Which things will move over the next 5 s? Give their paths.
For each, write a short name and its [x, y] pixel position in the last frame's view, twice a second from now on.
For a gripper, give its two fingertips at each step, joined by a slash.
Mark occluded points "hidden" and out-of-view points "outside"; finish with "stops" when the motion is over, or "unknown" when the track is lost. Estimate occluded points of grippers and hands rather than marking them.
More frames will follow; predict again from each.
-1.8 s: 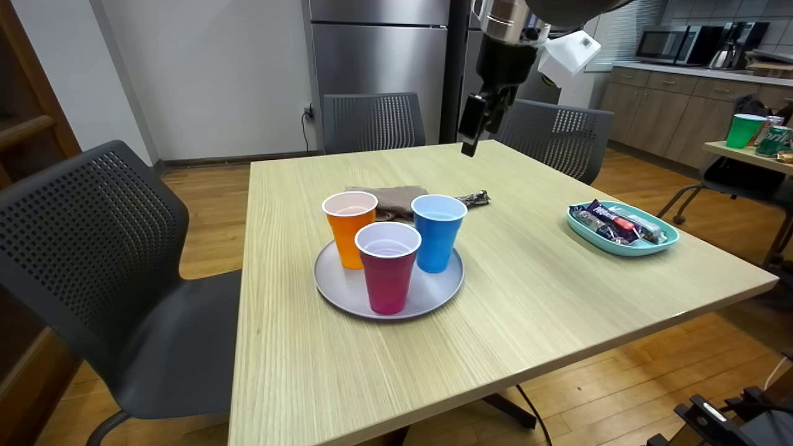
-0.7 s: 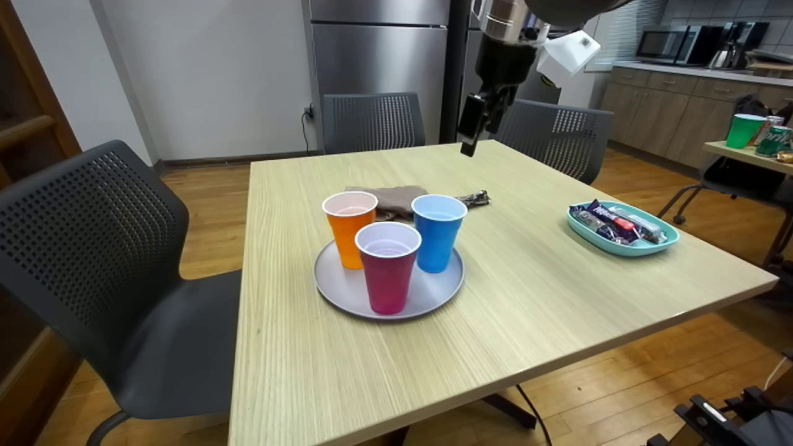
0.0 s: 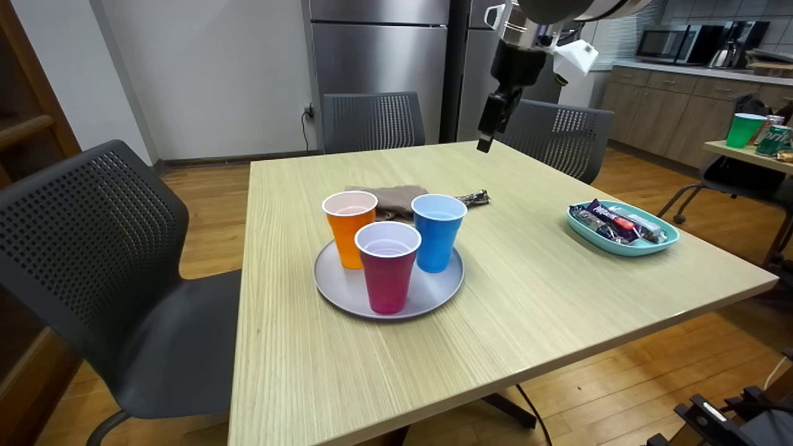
gripper: [496, 132]/[484, 151] [501, 132]/[486, 147] [495, 138]/[469, 149] [497, 146]/[464, 154] [497, 146]/[464, 154] [500, 158]/[465, 164] [502, 174]/[464, 173] [497, 185]/[460, 179] [493, 194]/[457, 186] [494, 200]/[460, 190] [494, 206]/[461, 195]

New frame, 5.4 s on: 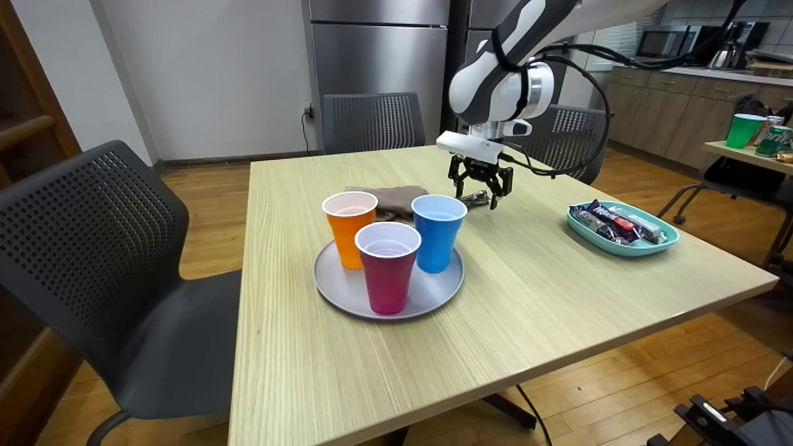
dark wrapped candy bar: [470, 201] [470, 201] [470, 200] [471, 199] [477, 185] [506, 171] [547, 171] [581, 183] [591, 192] [601, 200] [606, 208]
gripper: [493, 208]/[460, 198] [487, 209]/[463, 201] [476, 206]/[470, 204] [475, 202]/[470, 201] [479, 187]/[473, 186] [506, 173]/[500, 172] [552, 171]/[546, 171] [583, 184]/[577, 185] [607, 193]/[601, 194] [613, 202]/[607, 203] [611, 209]/[605, 211]

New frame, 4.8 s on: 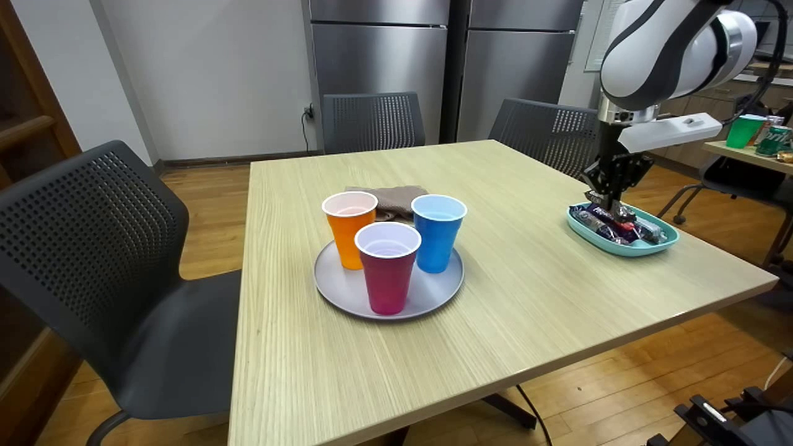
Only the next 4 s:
dark wrapped candy bar: [607, 206] [603, 212] [598, 221] stops
gripper: [612, 207]/[607, 208] [609, 212]/[603, 214] [614, 214]/[604, 217] [625, 206]/[594, 216] [628, 200]/[588, 208] [616, 195]/[574, 198] [614, 202]/[573, 207] [616, 205]/[576, 213] [616, 206]/[576, 213]

